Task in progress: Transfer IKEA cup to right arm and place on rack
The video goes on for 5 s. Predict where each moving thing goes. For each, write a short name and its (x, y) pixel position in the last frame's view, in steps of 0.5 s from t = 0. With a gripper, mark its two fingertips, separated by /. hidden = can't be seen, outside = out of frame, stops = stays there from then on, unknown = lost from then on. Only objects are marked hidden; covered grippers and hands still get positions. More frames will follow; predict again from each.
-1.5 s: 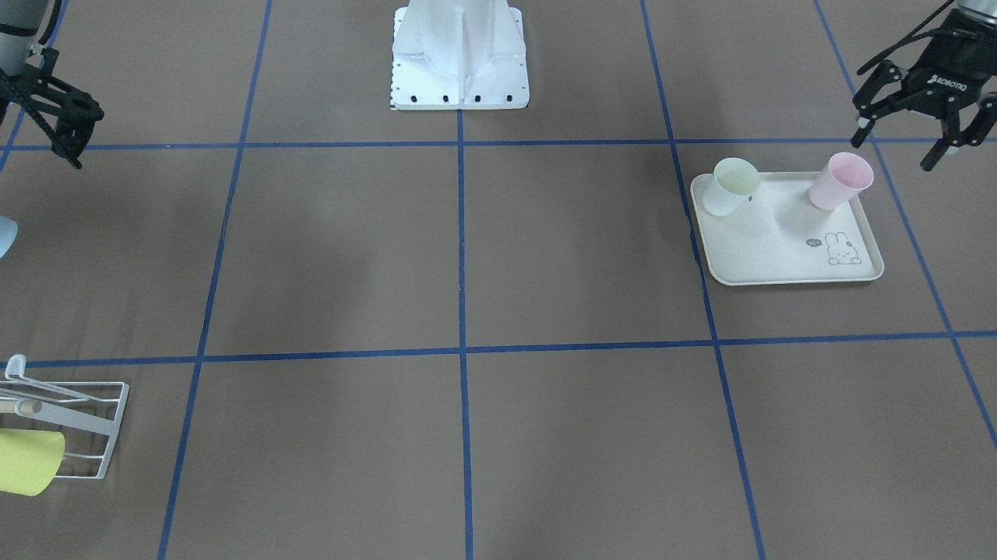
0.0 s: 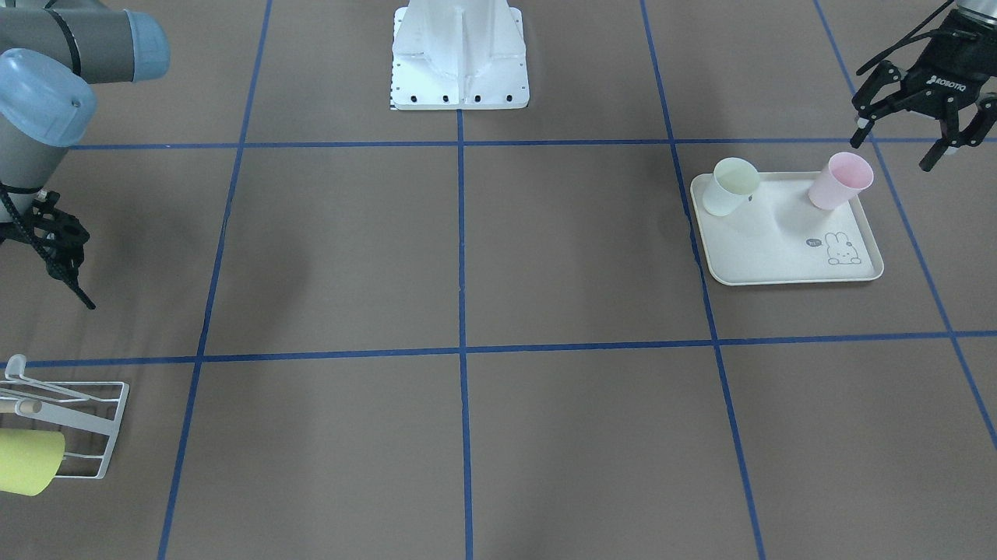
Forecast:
robot's left gripper: (921, 168)/(857, 147) (921, 168)/(857, 147) (921, 168)/(857, 146) (921, 168)/(857, 147) (921, 168)/(857, 147) (921, 168)/(857, 147) (921, 168)/(857, 147) (921, 168)/(857, 147) (922, 170)/(858, 149) (927, 177)/(863, 157) (952, 178)/(892, 162)
robot's right gripper: outside outside outside outside outside outside outside outside (11, 307)/(0, 357) (172, 251)/(140, 291) (342, 182)/(303, 219)

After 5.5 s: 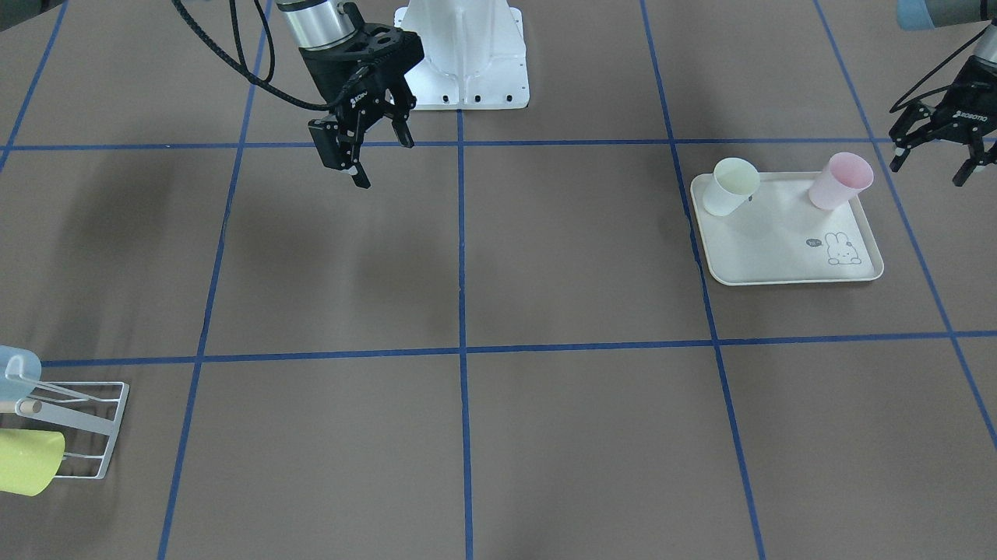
pink cup: (840, 180) (840, 180) (840, 180) (840, 180) (838, 181) (834, 183) (836, 178) (838, 174) (760, 145) (681, 115) (602, 85)
robot's left gripper: (950, 184)/(893, 170) (908, 185)/(856, 170) (884, 187)/(854, 178) (876, 187)/(857, 181) (874, 186)/(858, 181) (863, 186)/(862, 186) (858, 186)/(858, 186) (877, 171)/(876, 171) (857, 134)/(856, 133) (789, 97)/(788, 97) (650, 96)/(650, 95)
robot's right gripper: (406, 147)/(366, 184) (409, 145)/(370, 182) (409, 145)/(369, 182) (406, 147)/(367, 183) (406, 147)/(366, 184) (407, 146)/(368, 183) (409, 145)/(370, 182) (420, 142)/(383, 180) (458, 151)/(428, 192) (488, 138)/(463, 181) (502, 128)/(481, 172)

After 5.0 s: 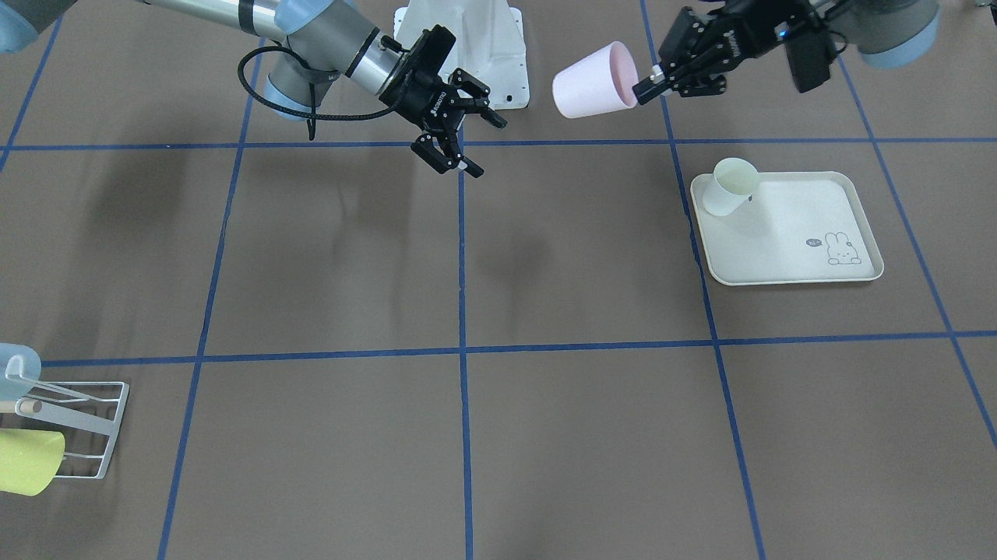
pink cup: (595, 82) (561, 91) (527, 100) (509, 106) (509, 110) (509, 114) (509, 114) (509, 115) (499, 131) (474, 164) (356, 184)
robot's left gripper: (639, 97)/(639, 96) (574, 114)/(574, 113) (552, 117)/(551, 117) (546, 116)/(545, 115) (547, 125)/(546, 125) (547, 126)/(546, 126) (546, 126)/(546, 126) (551, 129)/(541, 118) (598, 147)/(569, 115) (727, 172)/(691, 143) (819, 165)/(776, 136)
robot's right gripper: (503, 127)/(482, 171) (508, 111)/(488, 157) (510, 104)/(492, 149) (511, 103)/(493, 148) (511, 102)/(493, 148) (512, 103)/(496, 145) (513, 109)/(500, 142) (511, 111)/(499, 144) (505, 118)/(492, 151) (469, 174)/(450, 203) (380, 179)/(356, 204)

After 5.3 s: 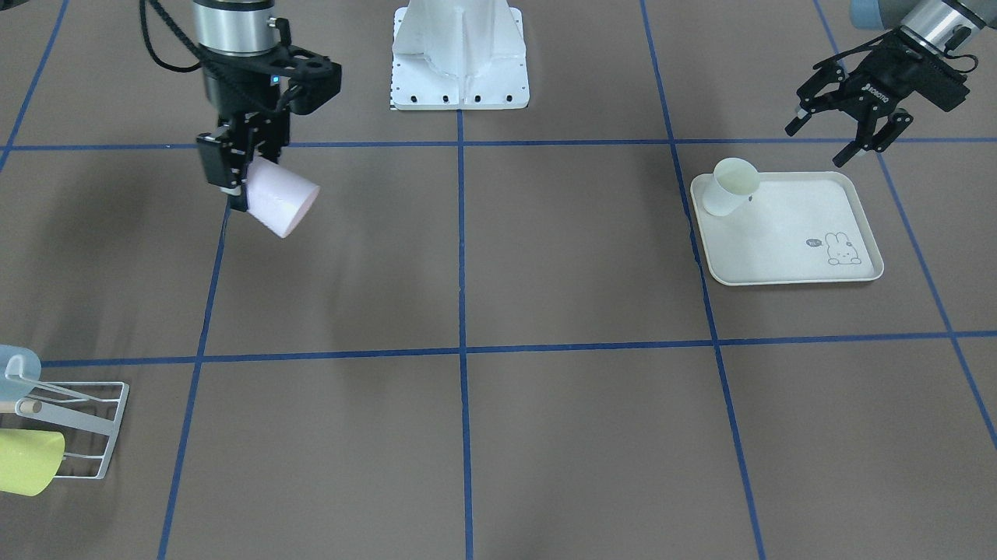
pink cup: (279, 198) (195, 221) (111, 244) (42, 272) (33, 320) (27, 339) (23, 350) (18, 361) (18, 367) (21, 370) (29, 371)
robot's right gripper: (263, 185)/(236, 208) (107, 190)/(87, 220) (34, 214)/(34, 251) outside/(5, 282) outside outside outside outside outside outside outside

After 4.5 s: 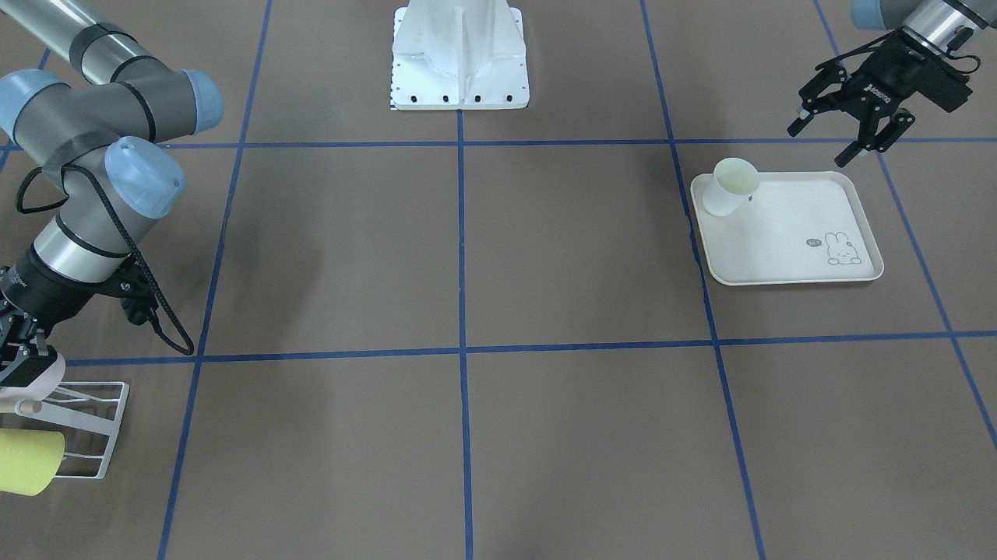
pink cup: (20, 370) (29, 371) (38, 371) stops
cream white cup: (729, 185) (729, 185) (729, 185) (729, 185) (729, 185) (729, 185) (728, 185) (716, 178) (695, 165) (672, 152) (586, 127)
robot's left gripper: (835, 164)/(791, 135) (835, 164)/(791, 135) (836, 166)/(793, 138) (828, 181)/(782, 158) (804, 186)/(759, 164) (790, 189)/(747, 174) (763, 191)/(745, 184) (753, 187)/(752, 186) (758, 179)/(757, 178) (701, 157)/(700, 156) (600, 127)/(599, 126)
robot's right gripper: outside outside (67, 311)/(62, 361) (186, 288)/(160, 331) (302, 226)/(257, 268) (343, 196)/(299, 239) (348, 194)/(306, 236) (352, 191)/(310, 234) (377, 181)/(341, 224) (434, 170)/(412, 216) (460, 160)/(444, 205)

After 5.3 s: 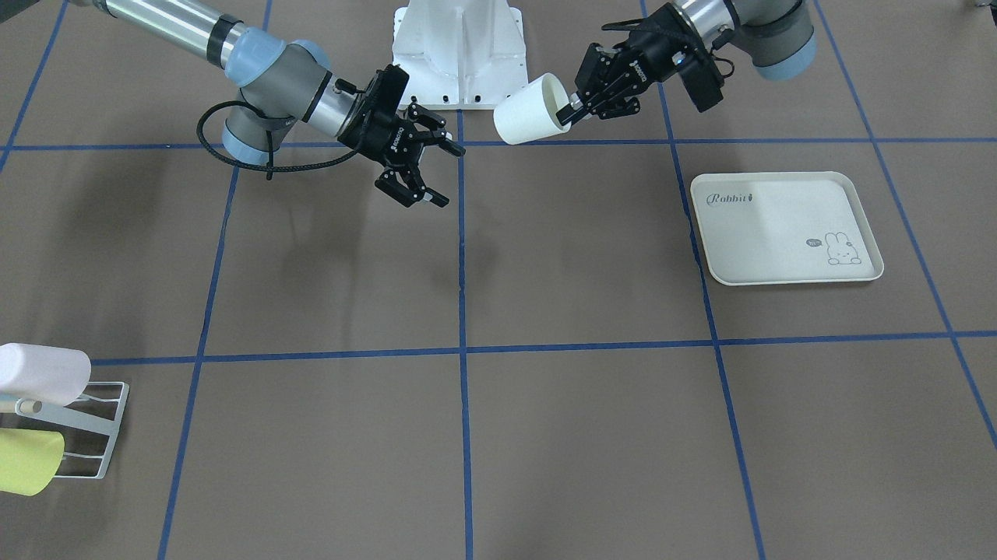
cream white cup: (531, 110) (514, 119) (497, 127) (487, 135) (482, 139) (478, 139) (472, 143) (464, 159) (440, 174) (322, 186) (204, 198)
robot's left gripper: (556, 124)/(556, 123) (535, 136)/(534, 136) (523, 136)/(522, 135) (514, 143)/(513, 143) (511, 150)/(510, 149) (506, 147)/(505, 146) (504, 146)/(503, 145) (522, 155)/(497, 133) (583, 173)/(549, 147) (694, 178)/(648, 162) (848, 190)/(788, 179)
robot's right gripper: (463, 154)/(448, 199) (472, 138)/(459, 183) (475, 132)/(462, 177) (476, 129)/(464, 174) (478, 126)/(466, 171) (478, 129)/(468, 170) (478, 131)/(469, 169) (477, 136)/(468, 169) (454, 183)/(441, 216) (390, 241)/(368, 272) (268, 213)/(242, 242)

